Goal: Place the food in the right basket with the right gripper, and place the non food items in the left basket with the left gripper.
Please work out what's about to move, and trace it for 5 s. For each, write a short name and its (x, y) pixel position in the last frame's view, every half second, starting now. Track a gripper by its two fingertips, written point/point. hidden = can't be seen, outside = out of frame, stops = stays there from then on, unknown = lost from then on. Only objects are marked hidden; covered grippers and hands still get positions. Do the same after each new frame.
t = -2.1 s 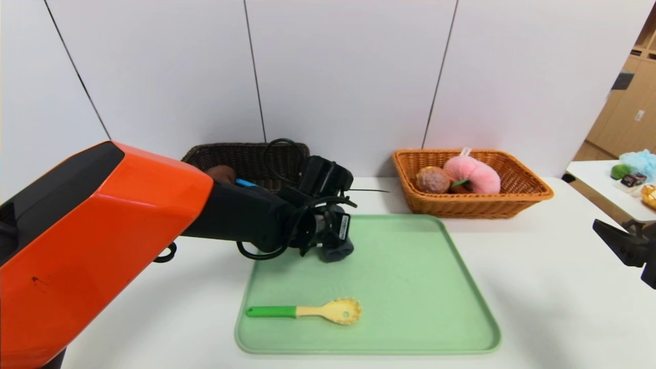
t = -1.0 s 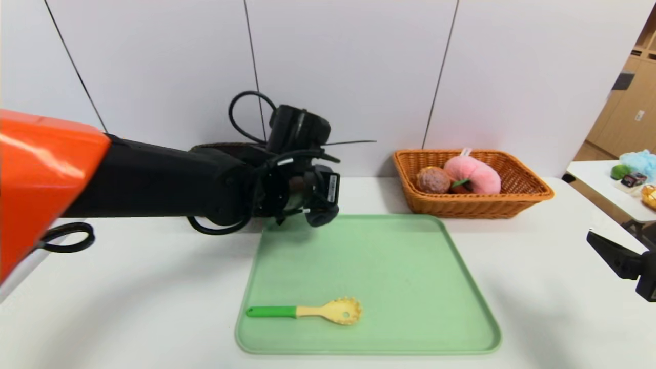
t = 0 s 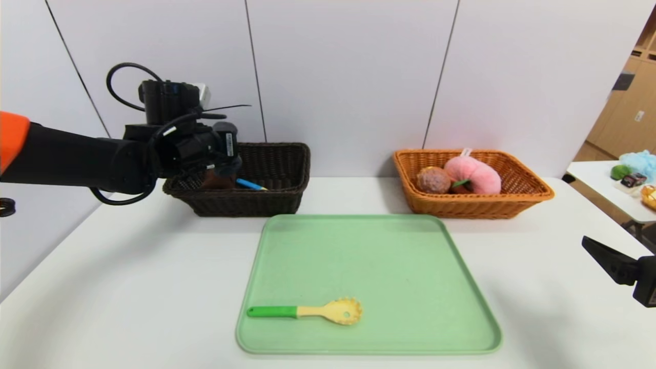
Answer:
dark gray rolled cloth: (227, 150) (235, 166) (242, 171) stops
robot's left gripper: (224, 142)/(229, 141) (233, 156)/(240, 156) (225, 154)/(251, 154) (216, 125)/(251, 126) (247, 124)/(272, 152) (231, 205)/(217, 270) (247, 223)/(222, 285) (283, 242)/(258, 306) (289, 273)/(261, 342) (295, 272)/(275, 337) (293, 275)/(275, 337)
robot's right gripper: (590, 244)/outside (590, 245)/outside (589, 245)/outside (587, 248)/outside (587, 258)/outside (595, 261)/outside stops

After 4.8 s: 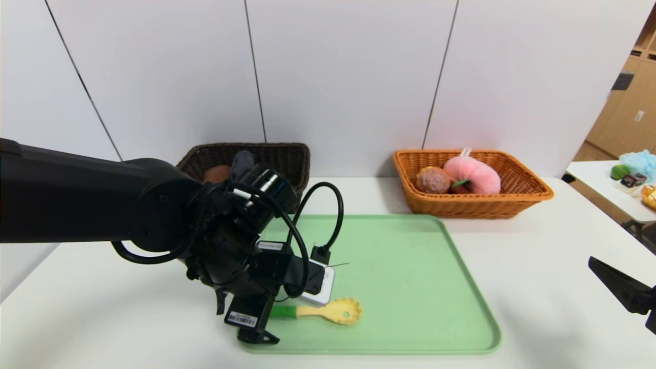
yellow pasta spoon with green handle: (310, 312) (310, 312) (310, 312) (310, 311) (312, 301) (337, 242) (335, 143) (301, 113) (285, 145) (280, 160) (280, 160)
robot's left gripper: (295, 273)/(276, 336) (292, 276)/(274, 338) (298, 270)/(282, 331) (295, 284)/(286, 318) (291, 299)/(291, 300) (319, 254)/(319, 255) (335, 135)/(336, 136) (284, 118)/(285, 118) (280, 146)/(281, 146) (272, 154)/(286, 153) (252, 146)/(282, 143)
robot's right gripper: (596, 265)/outside (595, 264)/outside (595, 265)/outside (594, 265)/outside (592, 262)/outside (591, 262)/outside (588, 269)/(655, 262) (588, 272)/(655, 264) (589, 276)/outside (590, 276)/outside (594, 267)/outside

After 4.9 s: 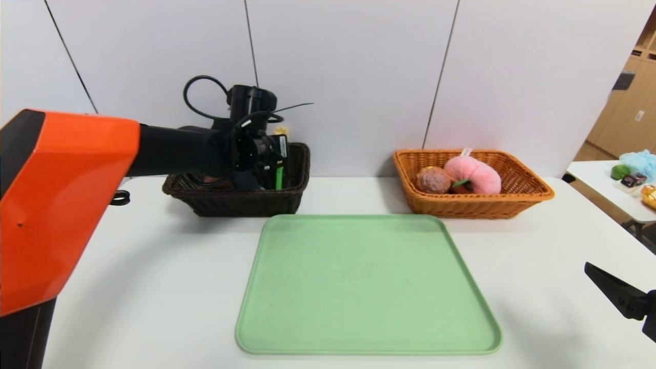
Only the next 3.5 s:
robot's left gripper: (257, 149)/(285, 146) (173, 123)/(217, 114) (6, 177)/(82, 162) outside outside/(2, 348) outside/(41, 355) outside outside
robot's right gripper: (592, 270)/outside (622, 242)/outside outside outside outside outside outside outside

